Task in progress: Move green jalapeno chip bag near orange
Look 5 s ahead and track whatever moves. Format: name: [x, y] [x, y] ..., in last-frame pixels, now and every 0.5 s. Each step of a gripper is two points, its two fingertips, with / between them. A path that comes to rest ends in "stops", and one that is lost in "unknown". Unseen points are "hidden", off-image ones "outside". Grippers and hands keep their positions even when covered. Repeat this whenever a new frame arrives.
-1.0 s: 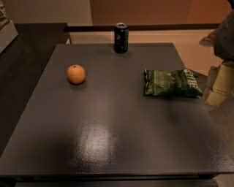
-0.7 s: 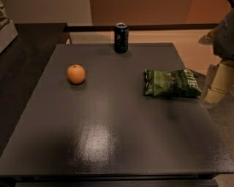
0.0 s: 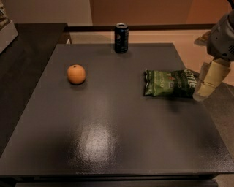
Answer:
green jalapeno chip bag: [173, 83] [173, 83] [173, 83] [173, 83] [173, 83] [171, 85] [163, 83] [150, 80] [135, 79] [125, 77] [118, 76]
robot gripper: [198, 98]/[195, 42] [194, 98]/[192, 47] [190, 98]/[188, 52] [188, 100]/[186, 59] [185, 101]/[182, 66] [181, 95]/[179, 72] [171, 89]/[171, 72] [159, 82]/[160, 69] [144, 79]/[145, 67] [133, 77]/[133, 65] [127, 75]/[127, 63]

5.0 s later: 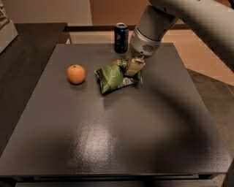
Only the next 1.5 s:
green jalapeno chip bag: [118, 76] [114, 74] [113, 76] [112, 78]
robot gripper: [127, 75]/[127, 63] [122, 73]/[122, 62] [122, 76]/[120, 62] [122, 80]/[118, 62]

